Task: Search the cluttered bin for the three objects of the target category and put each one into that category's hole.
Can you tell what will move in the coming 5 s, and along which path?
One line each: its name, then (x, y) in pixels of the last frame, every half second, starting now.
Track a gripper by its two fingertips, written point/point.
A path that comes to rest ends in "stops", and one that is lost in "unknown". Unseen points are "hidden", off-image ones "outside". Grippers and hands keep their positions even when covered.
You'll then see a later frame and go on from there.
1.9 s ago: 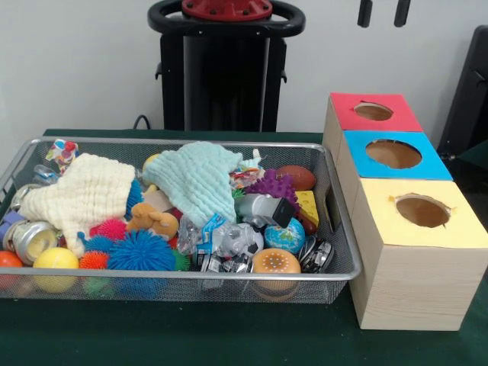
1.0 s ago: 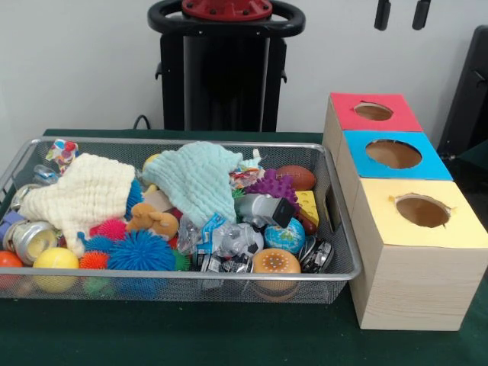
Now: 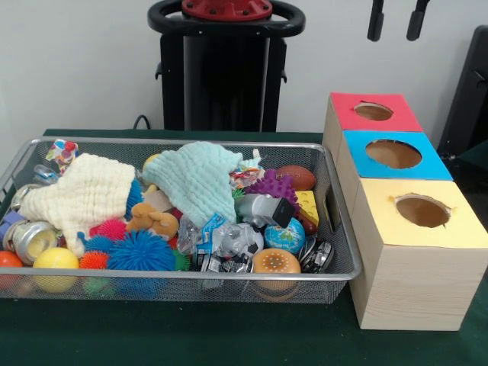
gripper: (402, 39)/(375, 39) (394, 50)/(365, 51) (328, 57)/(295, 57) (279, 45)/(244, 43) (262, 34)/(226, 33) (230, 29)/(195, 28) (183, 31)/(149, 29) (133, 32)/(102, 29) (110, 50)/(80, 47) (121, 77)/(92, 75) (130, 108)/(102, 107)

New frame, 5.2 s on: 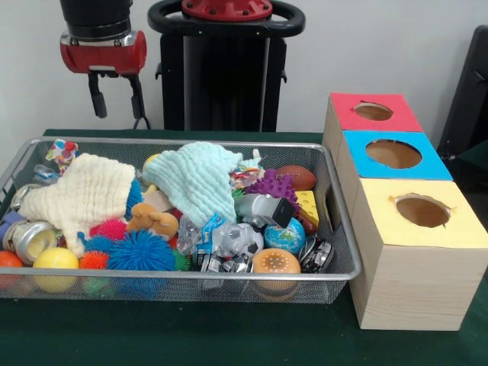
gripper: (132, 117)/(104, 116) (124, 117)/(96, 117) (112, 121)/(83, 121) (95, 126)/(64, 127) (92, 133)/(61, 134) (116, 149)/(86, 151) (126, 156)/(97, 159) (127, 159)/(99, 162) (116, 160)/(89, 163) (107, 158)/(81, 161) (101, 157)/(74, 159)

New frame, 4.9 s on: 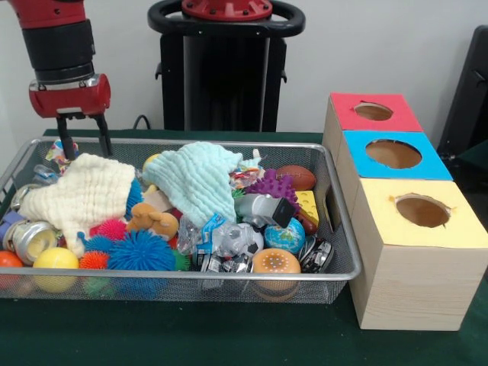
gripper: (103, 157)/(76, 160) (97, 157)/(70, 159) (104, 161)/(78, 164) (105, 162)/(80, 165) (102, 161)/(77, 164) (95, 156)/(70, 158) (95, 154)/(71, 156) (92, 153)/(68, 155) (89, 153)/(65, 154) stops

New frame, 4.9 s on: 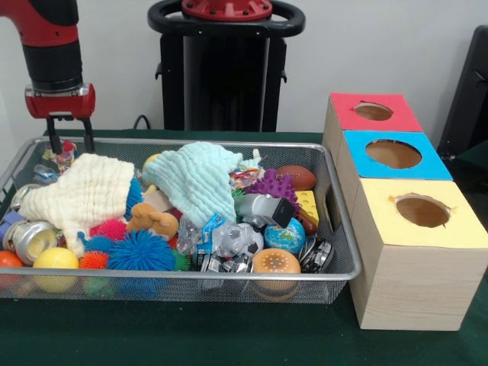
gripper: (85, 152)/(61, 153) (82, 151)/(58, 152) (73, 151)/(67, 152) (67, 151)/(67, 151) (59, 148)/(59, 148) (44, 140)/(44, 140) (45, 140)/(45, 140) (59, 140)/(33, 140) (69, 145)/(43, 145) (98, 157)/(74, 160) (103, 162)/(79, 165)

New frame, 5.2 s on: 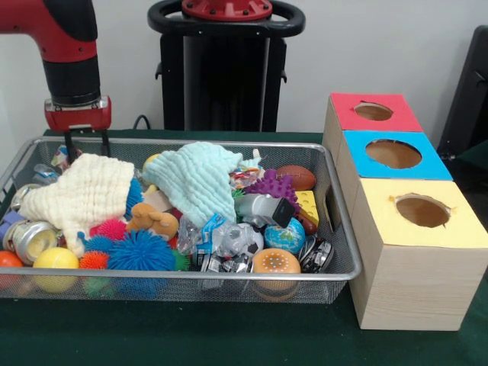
multicolored polka-dot fabric scrunchie: (66, 162) (68, 162) (73, 164) (72, 164) (68, 163) (62, 159) (58, 156) (55, 149) (56, 135) (60, 116) (67, 104)
gripper: (103, 163)/(79, 165) (97, 163)/(81, 165) (85, 165)/(85, 165) (84, 165)/(84, 165) (76, 163)/(76, 163) (68, 158)/(68, 158) (61, 152)/(61, 152) (58, 143)/(58, 143) (63, 121)/(63, 121) (66, 106)/(66, 106) (77, 95)/(77, 95)

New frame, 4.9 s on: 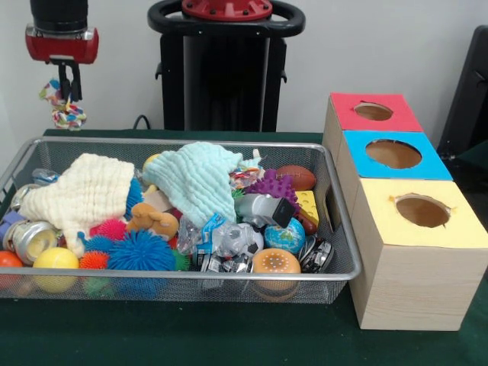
multicolored polka-dot fabric scrunchie: (64, 107) (80, 95) (107, 88) (140, 86) (163, 87) (188, 85) (214, 80) (245, 72) (274, 66) (294, 64) (313, 63)
gripper: (71, 99)/(71, 99) (88, 88)/(88, 88) (118, 79)/(118, 79) (145, 77)/(145, 77) (168, 77)/(168, 77) (193, 75)/(193, 75) (219, 68)/(219, 68) (248, 60)/(248, 60) (277, 54)/(277, 54) (298, 52)/(298, 52) (313, 51)/(313, 51)

